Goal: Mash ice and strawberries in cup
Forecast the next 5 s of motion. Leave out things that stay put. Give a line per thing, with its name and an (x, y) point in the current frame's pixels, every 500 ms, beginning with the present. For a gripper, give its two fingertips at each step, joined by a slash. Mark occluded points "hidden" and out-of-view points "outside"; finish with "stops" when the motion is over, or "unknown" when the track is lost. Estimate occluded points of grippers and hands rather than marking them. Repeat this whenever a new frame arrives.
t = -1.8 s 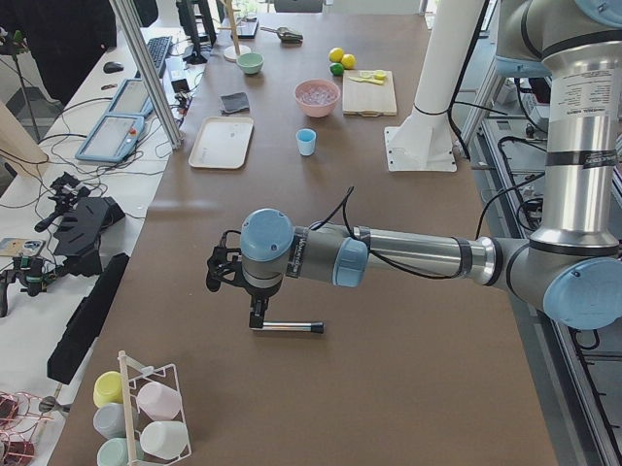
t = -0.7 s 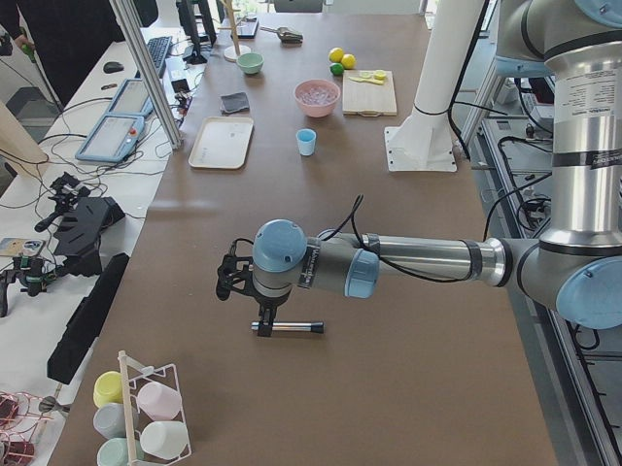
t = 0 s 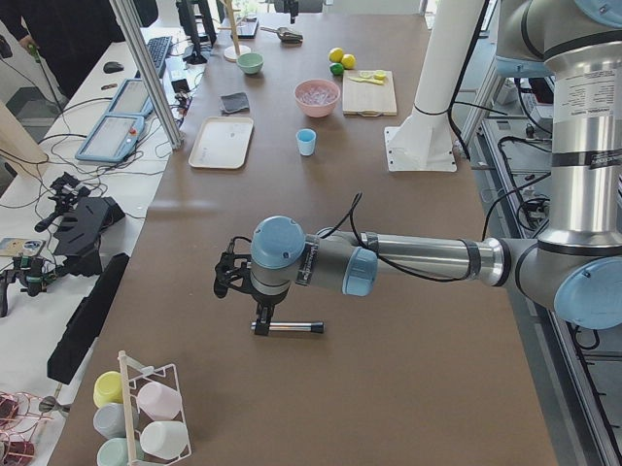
robot's right gripper: (293, 24)/(287, 15) (298, 52)/(292, 41) (311, 82)/(304, 70) (316, 91)/(308, 79) (318, 97)/(309, 86) (320, 100)/(312, 90) (322, 104)/(314, 95) (321, 105)/(315, 98) (317, 102)/(314, 99) (312, 98)/(309, 95) (304, 100)/(302, 97)

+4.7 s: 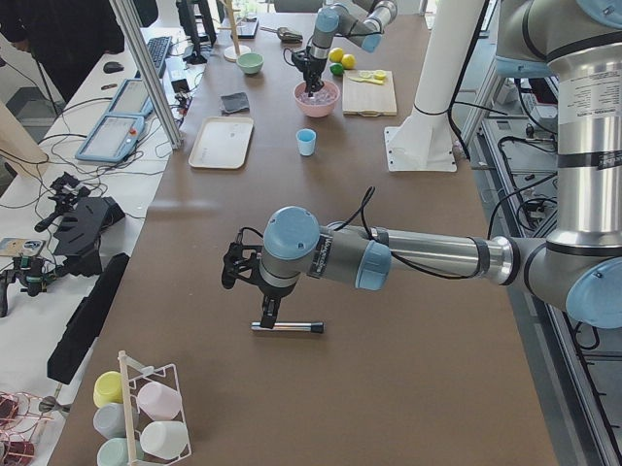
clear ice cube: (311, 94) (309, 103) (307, 112) (304, 121) (306, 125) (305, 130) hidden hidden hidden hidden hidden
robot's right gripper: (310, 97)/(307, 94) (302, 106)/(300, 102) (299, 118)/(297, 114) (300, 122)/(298, 118) (302, 126)/(300, 122) (302, 132)/(300, 128) (303, 131)/(300, 122) (309, 112)/(303, 99) (314, 100)/(308, 87) stops

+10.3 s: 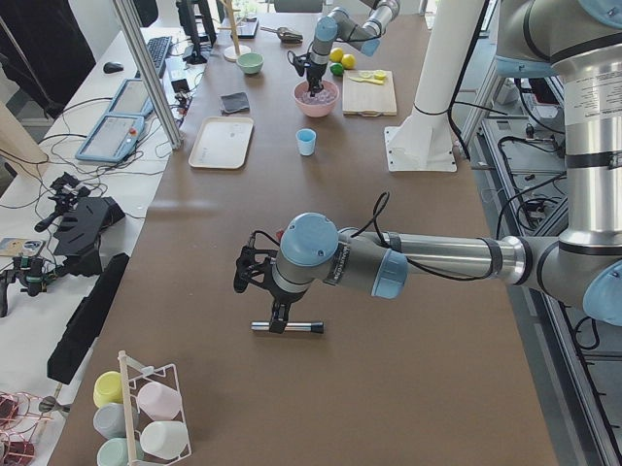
robot's right gripper: (312, 97)/(310, 93) (308, 96)/(306, 93) (304, 112)/(303, 109) (306, 129)/(304, 125) (304, 134)/(302, 130) (305, 131)/(301, 120) (315, 106)/(307, 91) (321, 93)/(312, 79) (322, 96)/(313, 83) (316, 98)/(310, 90) (316, 98)/(310, 90)

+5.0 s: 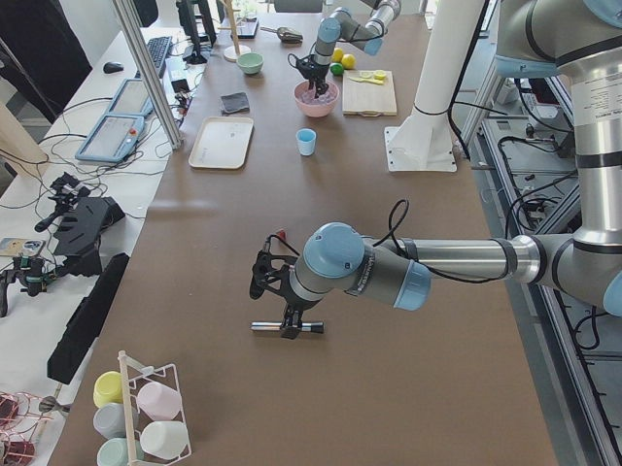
robot's right gripper: (316, 98)/(310, 90) (317, 98)/(311, 90) (317, 98)/(313, 92) (317, 98)/(313, 93) (317, 97)/(315, 94) (316, 96)/(313, 93) (305, 105)/(303, 102) (298, 119)/(296, 115) (299, 128)/(298, 125) (303, 131)/(301, 127) (307, 134)/(303, 123)

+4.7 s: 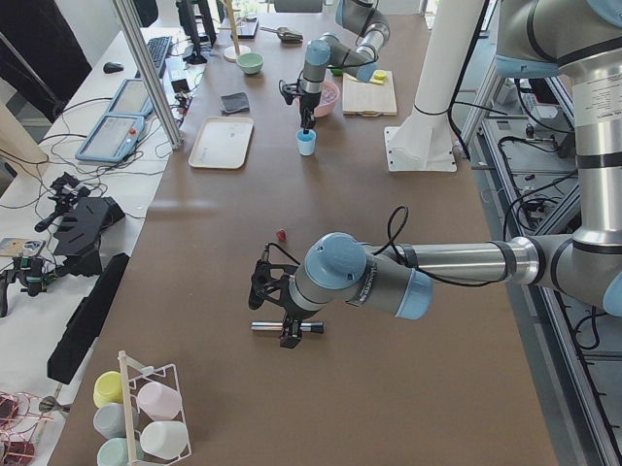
robot's left gripper: (283, 336)/(289, 297) (282, 335)/(288, 297) (274, 328)/(280, 291) (266, 295)/(268, 262) (261, 269)/(261, 240) (261, 227)/(261, 203) (267, 227)/(266, 204) (282, 231)/(283, 211) (285, 238)/(288, 218) (281, 245)/(285, 226) (281, 241)/(283, 229)
robot's right gripper: (304, 133)/(302, 128) (308, 130)/(303, 118) (295, 94)/(290, 82) (281, 60)/(272, 49) (277, 32)/(268, 22) (289, 13)/(282, 4) (295, 17)/(288, 8) (297, 18)/(290, 10) (301, 18)/(294, 10) stops

